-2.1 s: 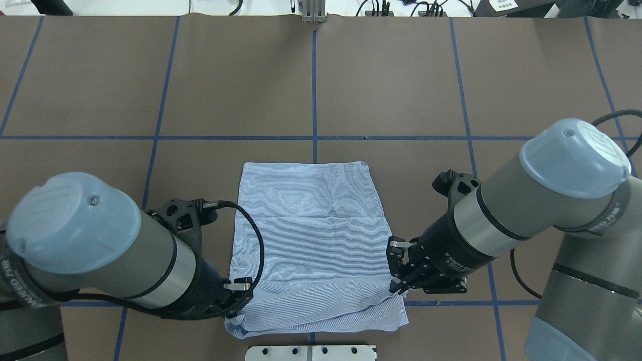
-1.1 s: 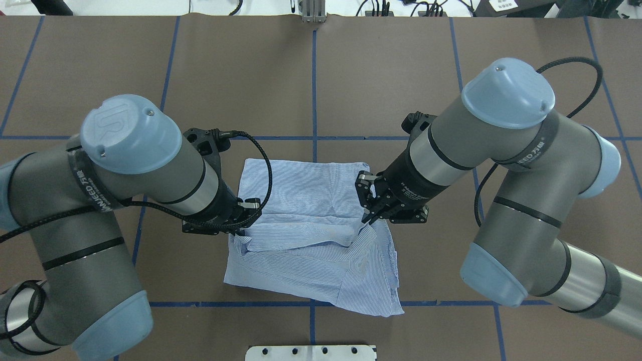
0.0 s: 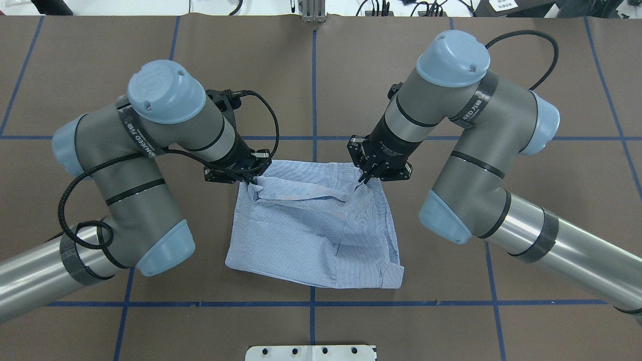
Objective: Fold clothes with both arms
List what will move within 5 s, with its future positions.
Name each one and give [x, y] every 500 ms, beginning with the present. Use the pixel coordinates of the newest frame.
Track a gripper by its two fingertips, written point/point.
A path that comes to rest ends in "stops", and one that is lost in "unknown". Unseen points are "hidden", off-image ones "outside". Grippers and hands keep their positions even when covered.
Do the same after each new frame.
robot's left gripper: [253, 181]/[254, 181] [252, 171]/[252, 171] [248, 171]/[248, 171] [247, 171]/[248, 171] [236, 166]/[255, 160] [207, 142]/[246, 128] [173, 129]/[214, 118] [158, 124]/[199, 114] [154, 121]/[195, 110] [153, 120]/[194, 109] [143, 111]/[185, 101]
robot's right gripper: [362, 180]/[363, 180] [364, 175]/[364, 175] [366, 175]/[367, 176] [365, 175]/[366, 175] [357, 163]/[375, 173] [337, 158]/[374, 177] [307, 209]/[346, 217] [296, 211]/[334, 210] [282, 189]/[318, 188] [278, 151]/[314, 150] [275, 132]/[312, 131]

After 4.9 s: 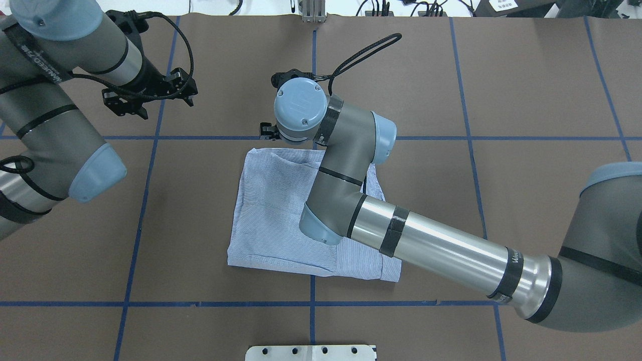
robot's left gripper: [147, 114]/[188, 103] [111, 103]/[155, 97] [18, 76]/[67, 81] outside outside outside outside outside outside outside outside
robot's right gripper: [276, 136]/[312, 134] [290, 116]/[327, 115] [372, 90]/[410, 88] [501, 74]/[538, 70] [601, 98]/[637, 92] [629, 125]/outside outside outside outside outside outside

